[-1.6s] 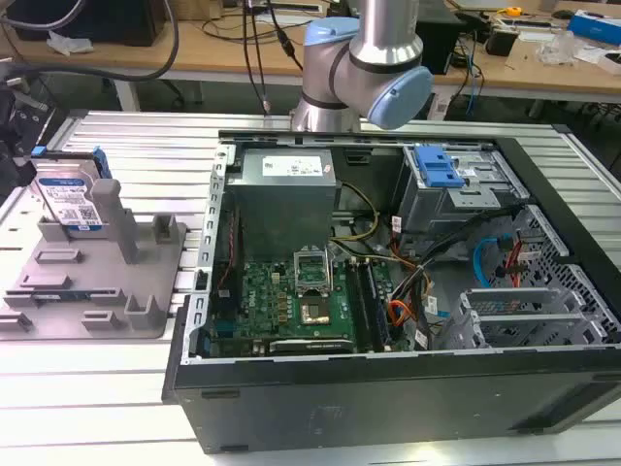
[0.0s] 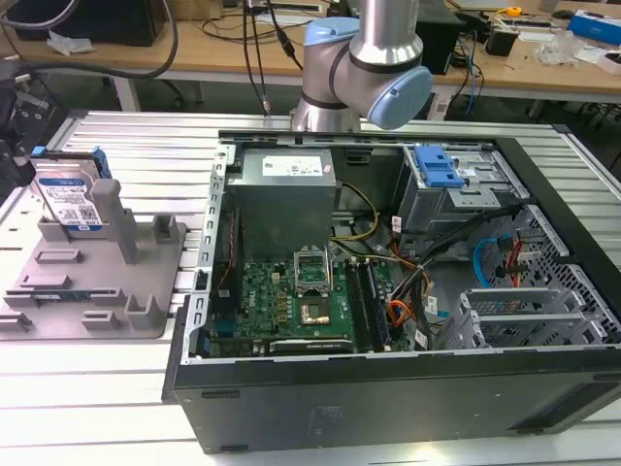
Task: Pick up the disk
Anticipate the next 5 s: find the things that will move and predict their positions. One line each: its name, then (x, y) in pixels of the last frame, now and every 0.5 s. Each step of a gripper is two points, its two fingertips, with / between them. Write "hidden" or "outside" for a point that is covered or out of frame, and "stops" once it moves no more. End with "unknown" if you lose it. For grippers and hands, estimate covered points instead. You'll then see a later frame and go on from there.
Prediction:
black two-finger gripper: (31, 175)/(21, 183) (35, 175)/(20, 183) (38, 175)/(19, 184) (42, 175)/(18, 185) (45, 175)/(17, 185) (47, 175)/(10, 189) (45, 174)/(6, 195) (43, 174)/(5, 199) (41, 175)/(8, 202) (40, 176)/(10, 203) (39, 177)/(13, 205)

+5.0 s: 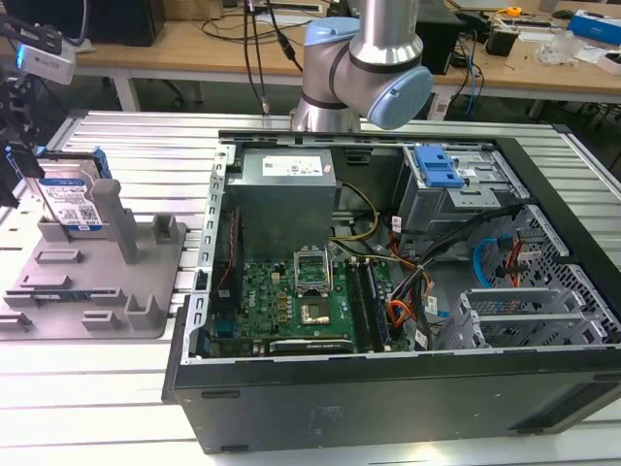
black two-finger gripper: (39, 177)/(13, 205) (40, 173)/(15, 202) (43, 169)/(18, 197) (48, 158)/(23, 185) (54, 148)/(30, 173) (58, 140)/(35, 163) (53, 140)/(33, 162) (48, 141)/(31, 161) (43, 142)/(29, 160) stops

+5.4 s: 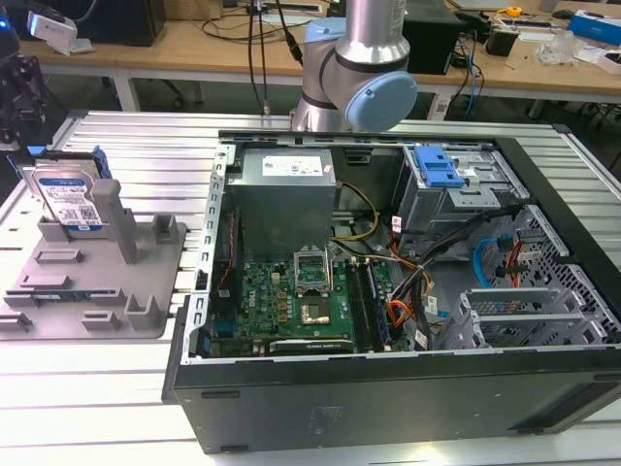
black two-finger gripper: (43, 145)/(27, 165) (45, 147)/(29, 169) (47, 150)/(30, 172) (49, 152)/(31, 175) (49, 154)/(32, 176) (50, 156)/(32, 178) (50, 158)/(33, 180) (48, 162)/(35, 179) (45, 166)/(37, 179) stops

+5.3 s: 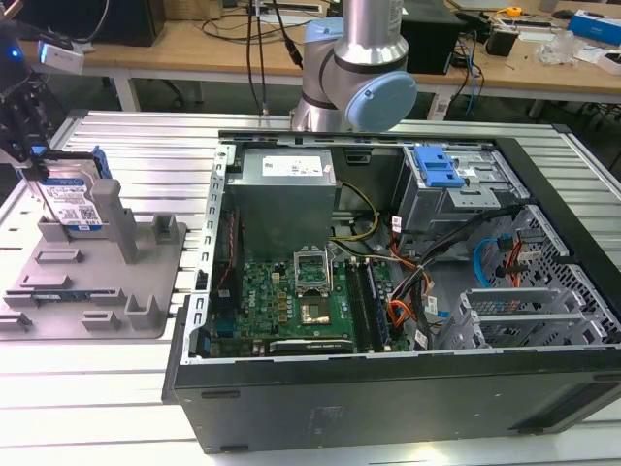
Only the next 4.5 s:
hard disk in blue caddy: (72, 194) (72, 194) (71, 193) (69, 189) (66, 185) (64, 182) (53, 159) (39, 132) (24, 103) (15, 84)
black two-finger gripper: (44, 170)/(38, 180) (44, 170)/(38, 180) (43, 168)/(37, 179) (40, 164)/(34, 175) (38, 160)/(32, 170) (35, 155)/(29, 166) (22, 129)/(16, 140) (9, 96)/(6, 106) (0, 61)/(0, 71) (0, 38)/(0, 48)

